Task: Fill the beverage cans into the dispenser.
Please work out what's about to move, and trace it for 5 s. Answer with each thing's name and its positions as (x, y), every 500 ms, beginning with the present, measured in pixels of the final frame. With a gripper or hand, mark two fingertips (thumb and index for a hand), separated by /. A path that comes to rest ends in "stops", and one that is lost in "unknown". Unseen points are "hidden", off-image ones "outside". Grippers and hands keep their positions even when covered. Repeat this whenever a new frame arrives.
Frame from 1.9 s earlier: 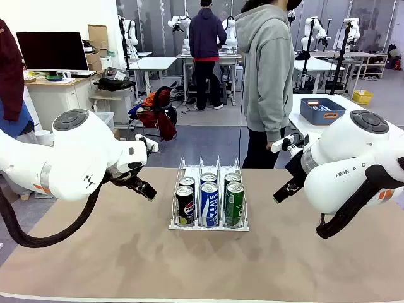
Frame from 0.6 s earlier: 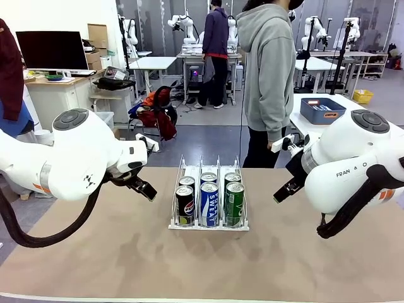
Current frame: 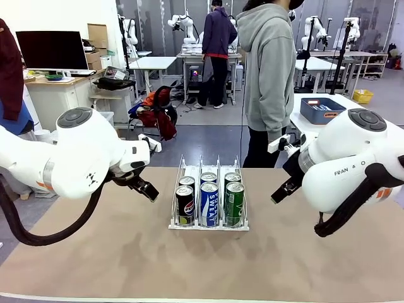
robot's left gripper: (153, 200)/(133, 187) (157, 201)/(143, 188) (137, 175)/(133, 164) (134, 170)/(130, 160) (130, 170)/(131, 163) (122, 116)/(129, 118) (121, 81)/(121, 80) (125, 67)/(117, 67) (122, 69)/(113, 68) (117, 61)/(106, 62) (101, 46)/(87, 49)
robot's right gripper: (294, 188)/(275, 201) (280, 186)/(267, 202) (297, 158)/(288, 171) (304, 151)/(296, 162) (302, 145)/(294, 156) (319, 95)/(312, 101) (336, 61)/(325, 66) (354, 43)/(338, 47) (356, 41)/(339, 46) (360, 38)/(343, 44) (370, 33)/(354, 37)

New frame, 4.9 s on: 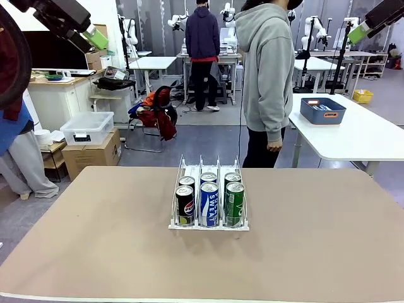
hand on the left: (281, 146)/(278, 151) (281, 146)/(278, 151) (282, 146)/(278, 151) (282, 146)/(278, 151) (282, 146)/(278, 151) (282, 146)/(278, 151) (282, 146)/(278, 151) (282, 146)/(278, 151) (281, 146)/(278, 151) (282, 145)/(278, 150) (294, 135)/(290, 141)
robot's left gripper: (104, 47)/(89, 50) (98, 34)/(83, 37) (97, 19)/(83, 24) (99, 19)/(86, 23) (99, 18)/(86, 23) stops
robot's right gripper: (368, 34)/(352, 39) (374, 23)/(358, 27) (376, 22)/(359, 25) (377, 21)/(360, 24) (377, 20)/(360, 23) (380, 14)/(363, 17) stops

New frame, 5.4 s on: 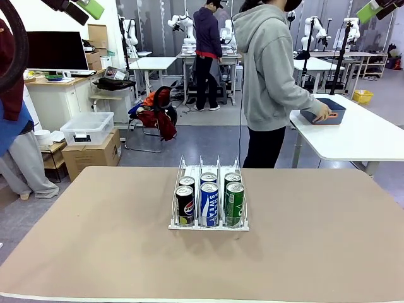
blue plastic basket: (323, 111) (322, 98) (312, 96) (302, 93) (270, 101) (239, 108) (216, 114) (207, 120) (212, 120) (222, 119) (225, 122)
green soda can: hidden hidden hidden (296, 90) hidden hidden hidden (206, 116) (213, 116) (220, 117) (222, 114)
hand on the left: (330, 110)/(328, 117) (332, 97)/(329, 107) (310, 93)/(308, 103) (288, 89)/(287, 99) (249, 93)/(246, 103) (209, 97)/(205, 106) (182, 102)/(177, 110) (173, 109)/(168, 115) (178, 110)/(174, 116) (186, 109)/(183, 116) (191, 112)/(186, 118)
hand on the right: outside outside outside (311, 85)/(314, 85) (289, 91)/(293, 93) (268, 96)/(272, 102) (251, 102)/(256, 109) (242, 107)/(247, 114) (232, 109)/(234, 115) (221, 109)/(220, 114) (226, 105)/(230, 117)

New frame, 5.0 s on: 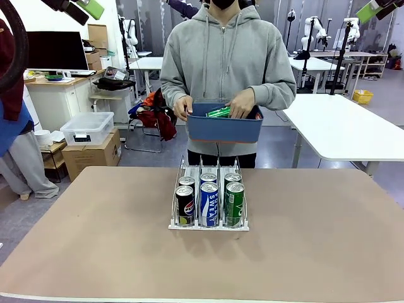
blue plastic basket: (225, 122) (220, 119) (211, 118) (202, 119) (204, 120) (207, 120) (211, 121) (213, 123) stops
green soda can: (222, 114) (232, 76) (266, 38) (292, 49) (298, 54) (304, 60) (309, 59) (311, 60) stops
hand on the left: (191, 112)/(186, 118) (186, 109)/(182, 114) (178, 106)/(172, 112) (169, 108)/(163, 113) (171, 110)/(165, 115) (175, 109)/(168, 115) (178, 110)/(171, 116) (180, 112)/(173, 118) stops
hand on the right: (226, 105)/(230, 117) (241, 77)/(230, 85) (258, 56)/(260, 53) (276, 54)/(287, 67) (282, 58)/(294, 71) (286, 63)/(298, 79) (291, 63)/(303, 79) (293, 62)/(306, 78) stops
robot's right gripper: (379, 14)/(361, 17) (379, 14)/(361, 17) (379, 14)/(361, 17) (379, 14)/(361, 17) (379, 14)/(361, 17) (379, 14)/(361, 17) (363, 26)/(346, 28) (346, 31)/(330, 33) (335, 40)/(319, 42) (327, 48)/(313, 49) (325, 51)/(310, 52)

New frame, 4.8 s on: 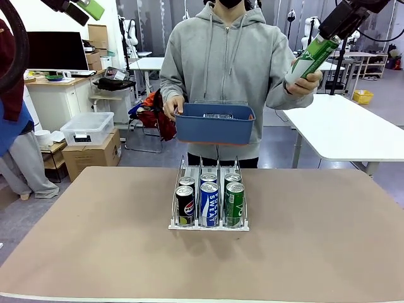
blue plastic basket: (215, 123) (216, 123) (215, 123) (215, 124) (215, 124) (213, 123) (213, 122) (212, 123) (206, 123) (204, 123) (212, 117)
green soda can: (312, 59) (312, 58) (311, 57) (312, 58) (311, 58) (309, 58) (310, 58) (310, 59) (309, 61) (309, 61) (308, 68)
dark beverage can: (218, 119) (219, 118) (218, 119) (218, 120) (219, 119) (218, 118) (217, 118) (216, 119) (211, 119) (209, 118) (215, 114)
hand on the left: (181, 112)/(175, 118) (182, 112)/(176, 117) (181, 112)/(175, 117) (181, 112)/(175, 118) (182, 113)/(175, 118) (181, 112)/(174, 117) (180, 112)/(174, 117) (178, 112)/(172, 118) (172, 112)/(166, 118) (170, 113)/(164, 119) (177, 106)/(172, 113)
hand on the right: (294, 61)/(307, 78) (295, 61)/(307, 76) (293, 60)/(306, 74) (294, 61)/(307, 76) (293, 61)/(306, 76) (290, 61)/(304, 76) (291, 61)/(305, 76) (291, 61)/(306, 76) (294, 52)/(334, 89) (290, 84)/(318, 108) (248, 97)/(253, 116)
robot's right gripper: (325, 51)/(311, 52) (324, 52)/(309, 53) (323, 52)/(309, 52) (320, 52)/(309, 52) (319, 53)/(310, 53) (316, 53)/(308, 53) stops

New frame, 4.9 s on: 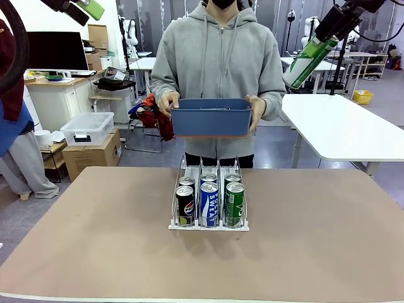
blue plastic basket: (211, 117) (216, 115) (222, 112) stops
green soda can: (309, 61) (303, 94) (296, 128) (294, 146) (296, 142) (290, 150) (278, 166) (265, 183) (254, 196) (250, 199) (251, 200)
dark beverage can: (215, 114) hidden hidden hidden hidden hidden hidden hidden (225, 109) stops
hand on the left: (176, 107)/(170, 114) (182, 104)/(177, 111) (187, 100)/(183, 108) stops
hand on the right: (247, 97)/(252, 116) (251, 97)/(256, 114) (254, 96)/(260, 112) stops
robot's right gripper: (317, 54)/(308, 53) (324, 73)/(309, 71) (313, 118)/(297, 119) (303, 136)/(289, 138) (306, 133)/(292, 135) (298, 143)/(282, 145) (282, 169)/(266, 174) (269, 181)/(254, 188) (262, 190)/(247, 195) (259, 192)/(243, 197) (259, 195)/(244, 201)

